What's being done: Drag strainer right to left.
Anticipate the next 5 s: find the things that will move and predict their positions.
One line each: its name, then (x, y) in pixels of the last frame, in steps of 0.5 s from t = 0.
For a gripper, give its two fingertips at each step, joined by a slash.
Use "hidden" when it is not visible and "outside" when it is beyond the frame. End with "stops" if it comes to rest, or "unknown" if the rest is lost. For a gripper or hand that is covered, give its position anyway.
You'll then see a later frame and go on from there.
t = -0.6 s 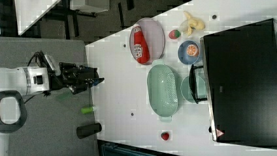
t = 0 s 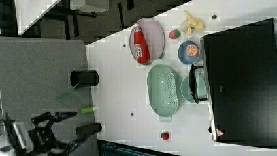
green oval strainer: (162, 90) (162, 90) (162, 90) (161, 91) (158, 93) (154, 95) (145, 97) (135, 98) (128, 97) (122, 96) (118, 96)
robot gripper: (77, 113)/(87, 138) (111, 100)/(118, 123) (145, 87)/(150, 107) (162, 82)/(166, 99) (158, 85)/(161, 101) (152, 88)/(156, 103) (142, 88)/(146, 103) (131, 88)/(135, 103) (124, 87)/(127, 102) (118, 86)/(119, 100) (117, 87)/(118, 101)

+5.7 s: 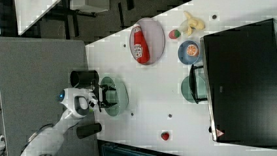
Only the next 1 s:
robot gripper: (116, 90)/(117, 103) (92, 78)/(99, 95) (74, 69)/(86, 89)

